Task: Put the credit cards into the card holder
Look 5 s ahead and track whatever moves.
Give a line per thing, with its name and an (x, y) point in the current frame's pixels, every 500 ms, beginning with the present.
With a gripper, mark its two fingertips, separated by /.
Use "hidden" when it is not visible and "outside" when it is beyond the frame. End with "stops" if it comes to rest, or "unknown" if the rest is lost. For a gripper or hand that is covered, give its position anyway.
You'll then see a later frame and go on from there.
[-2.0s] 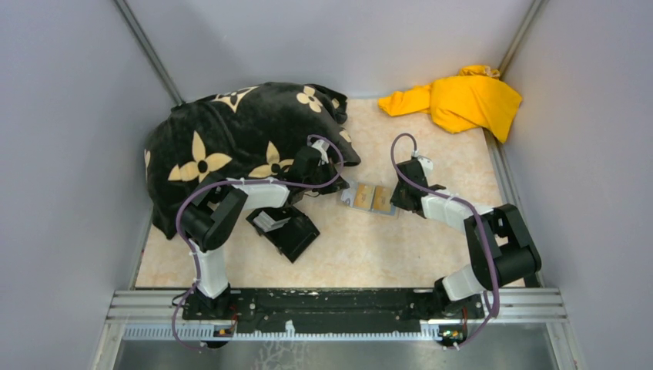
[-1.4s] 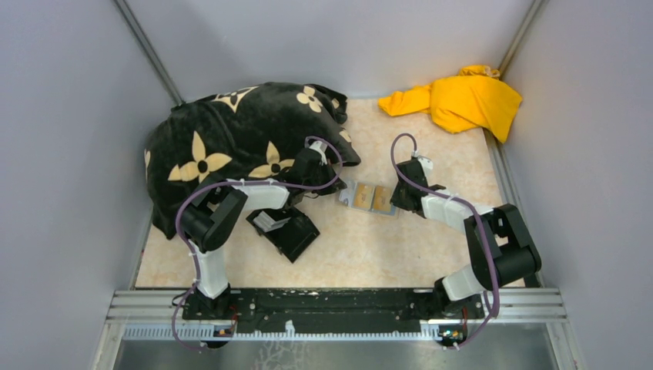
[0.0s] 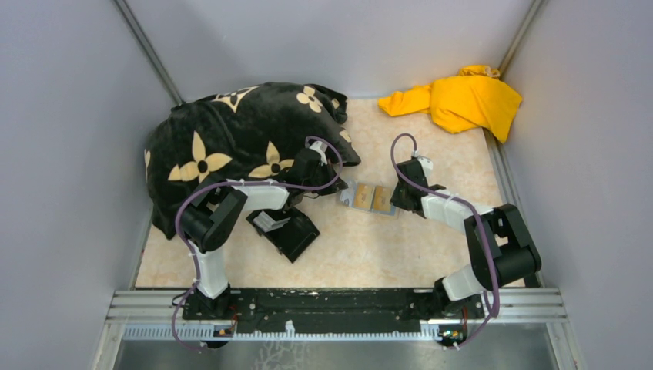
silver credit card: (347, 193) (347, 193) (348, 194) (348, 195) (348, 196) (349, 196) (350, 196) (358, 198) (369, 200) (376, 202) (379, 205)
robot's left gripper: (347, 185)/(347, 185) (347, 186)/(347, 186) (348, 186)/(348, 186) (347, 188)/(347, 188) (346, 189)/(346, 189) (347, 190)/(347, 190) (348, 189)/(348, 189) (356, 187)/(356, 187) (369, 188)/(369, 188) (378, 195)/(378, 195) (382, 201)/(382, 201)
robot's right gripper: (398, 200)/(398, 200) (398, 200)/(398, 200) (398, 200)/(398, 200) (398, 200)/(398, 200) (398, 200)/(398, 200) (398, 200)/(398, 200) (398, 200)/(398, 200) (398, 200)/(398, 200) (403, 204)/(404, 205) (408, 205)/(410, 206) (410, 201)/(412, 202)

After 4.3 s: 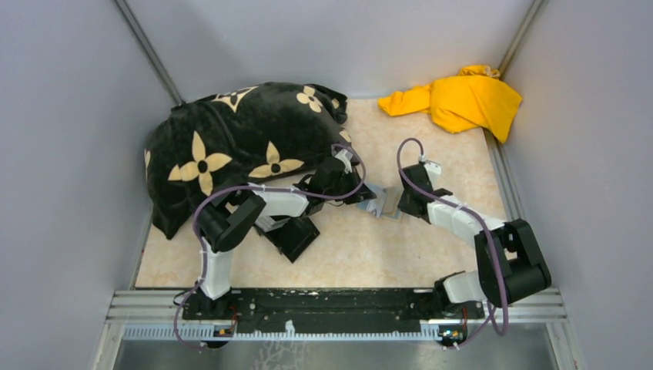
robot's left gripper: (375, 196)/(375, 196) (381, 199)/(381, 199) (382, 202)/(382, 202) (383, 203)/(383, 203) (380, 200)/(380, 200) (363, 184)/(363, 184) (368, 188)/(368, 188) (369, 191)/(369, 191) stops

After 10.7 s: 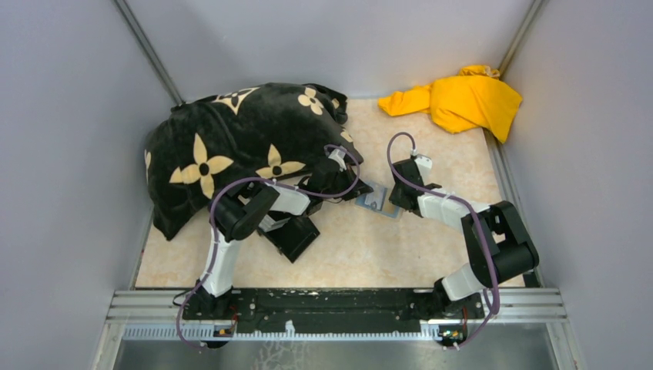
silver credit card: (374, 196) (376, 197) (378, 199) (380, 200) (380, 200) (380, 200) (382, 201) (383, 201) stops
robot's right gripper: (397, 198)/(398, 199) (397, 198)/(398, 199) (397, 198)/(398, 199) (397, 198)/(398, 198) (397, 198)/(398, 198) (396, 198)/(398, 199) (396, 198)/(398, 199) (396, 198)/(398, 199) (398, 199)/(400, 200) (403, 204)/(405, 204) (409, 205)/(411, 206)

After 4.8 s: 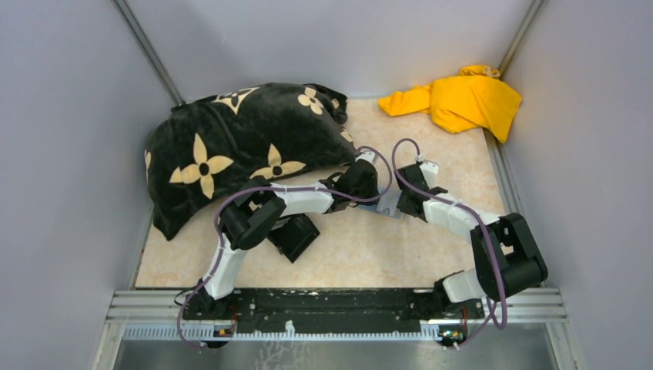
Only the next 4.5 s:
robot's left gripper: (380, 198)/(380, 198) (380, 198)/(380, 198) (381, 199)/(381, 199) (383, 200)/(383, 200) (385, 202)/(385, 202) (372, 200)/(372, 200) (347, 191)/(351, 190) (343, 194)/(349, 193) (353, 199)/(358, 198) (354, 200)/(359, 198)

